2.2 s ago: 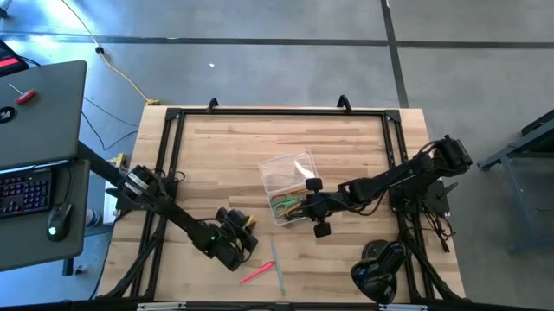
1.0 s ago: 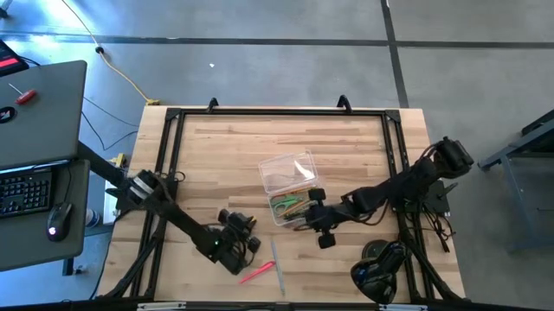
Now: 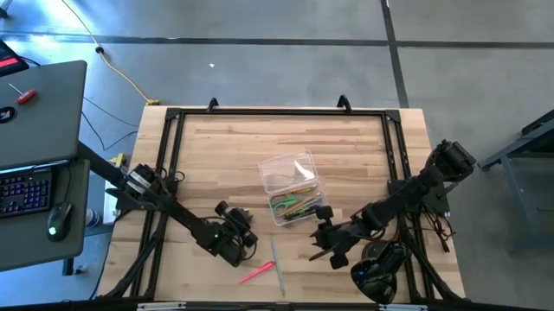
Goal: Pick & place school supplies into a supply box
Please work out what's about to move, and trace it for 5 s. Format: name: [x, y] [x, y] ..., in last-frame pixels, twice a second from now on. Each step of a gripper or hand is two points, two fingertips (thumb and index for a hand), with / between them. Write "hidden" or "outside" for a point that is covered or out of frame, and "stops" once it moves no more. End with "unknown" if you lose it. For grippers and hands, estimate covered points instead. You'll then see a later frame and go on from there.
yellow pen: hidden hidden [235, 218] [235, 218] [235, 218] [235, 218] [239, 217] [257, 215] [275, 213] [297, 198] [296, 197]
robot's left gripper: [246, 211]/[250, 215] [253, 208]/[256, 214] [238, 214]/[240, 222] [234, 208]/[235, 215] [236, 208]/[238, 214] [244, 214]/[246, 221] [246, 214]/[248, 220] [246, 212]/[248, 216] [270, 213]/[271, 216] [310, 191]/[312, 195] [312, 190]/[314, 193]
robot's right gripper: [313, 244]/[311, 239] [312, 242]/[310, 237] [311, 242]/[310, 237] [310, 242]/[309, 237] [307, 238]/[307, 233] [307, 238]/[306, 233] [307, 238]/[307, 233] [307, 238]/[307, 233] [307, 239]/[307, 234] [323, 259]/[322, 254] [321, 254]/[320, 249]

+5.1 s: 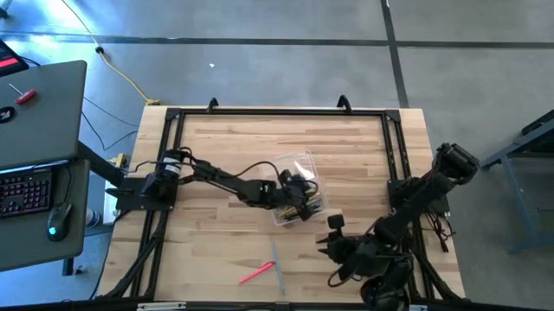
robot's left gripper: [310, 188]/[313, 192] [310, 184]/[316, 193] [290, 175]/[294, 184] [253, 224]/[257, 235] [258, 269]/[260, 279] [263, 262]/[265, 272] [263, 264]/[266, 273] [261, 267]/[264, 276] [260, 260]/[263, 269] [261, 258]/[264, 266] [264, 243]/[267, 252]
robot's right gripper: [319, 251]/[318, 246] [316, 246]/[315, 241] [305, 259]/[303, 253] stops

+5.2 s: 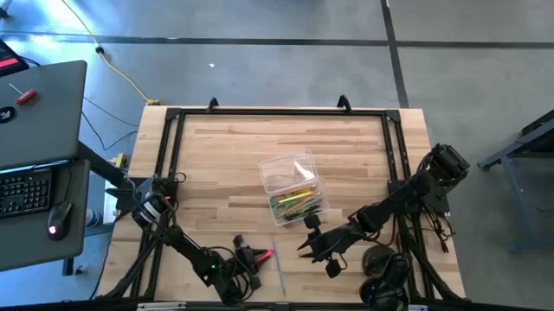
pink pen: [257, 261] [261, 248] [296, 208] [297, 196] [297, 200] stops
robot's left gripper: [264, 242]/[267, 249] [271, 236]/[273, 239] [305, 200]/[307, 203] [304, 188]/[308, 192] [307, 187]/[311, 194] [307, 178]/[310, 187] [289, 224]/[288, 236] [281, 231]/[280, 244] stops
robot's right gripper: [302, 257]/[299, 252] [303, 260]/[301, 255] [308, 261]/[306, 256] [314, 240]/[313, 235] [311, 256]/[308, 251] [310, 282]/[306, 278] [296, 279]/[291, 275] [292, 277]/[288, 275] [292, 270]/[288, 269] [297, 266]/[292, 265] [294, 264]/[293, 264]

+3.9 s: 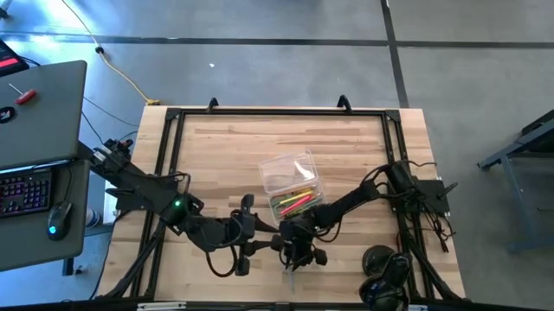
light blue pen: [289, 266] [289, 265] [288, 265] [284, 260] [273, 251] [262, 241] [260, 241] [271, 225] [290, 197] stops
robot's left gripper: [279, 230]/[279, 242] [278, 230]/[278, 242] [277, 229]/[278, 242] [277, 229]/[277, 241] [277, 229]/[277, 241] [277, 229]/[277, 241] [277, 226]/[278, 238] [278, 226]/[279, 238] [277, 222]/[279, 233] [277, 218]/[279, 230] [272, 216]/[274, 227]
robot's right gripper: [292, 271]/[287, 270] [296, 267]/[291, 266] [296, 265]/[296, 265] [289, 262]/[289, 262] [281, 262]/[281, 262] [264, 242]/[264, 241] [261, 245]/[260, 244] [270, 228]/[270, 227] [302, 191]/[302, 190] [297, 196]/[296, 194] [297, 197]/[296, 194]

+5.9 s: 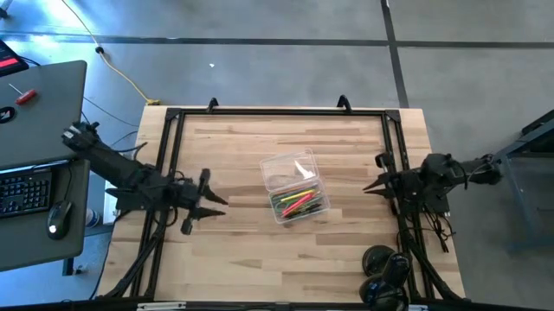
robot's left gripper: [228, 204]/[226, 214] [212, 183]/[209, 193] [211, 187]/[208, 197] [220, 194]/[218, 203] [221, 196]/[219, 204] [222, 193]/[220, 200] [222, 187]/[221, 194] stops
robot's right gripper: [362, 191]/[362, 191] [365, 190]/[365, 190] [357, 195]/[357, 195] [352, 198]/[352, 198] stops

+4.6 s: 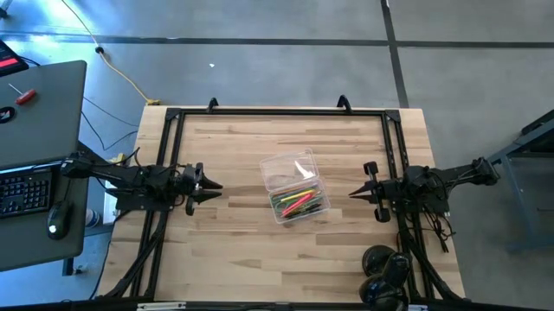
gloved human hand: outside outside outside outside outside outside [4, 275]/[21, 266] [24, 238]/[37, 229] [40, 215]/[54, 204] [46, 216]/[62, 202] [46, 216]/[62, 202]

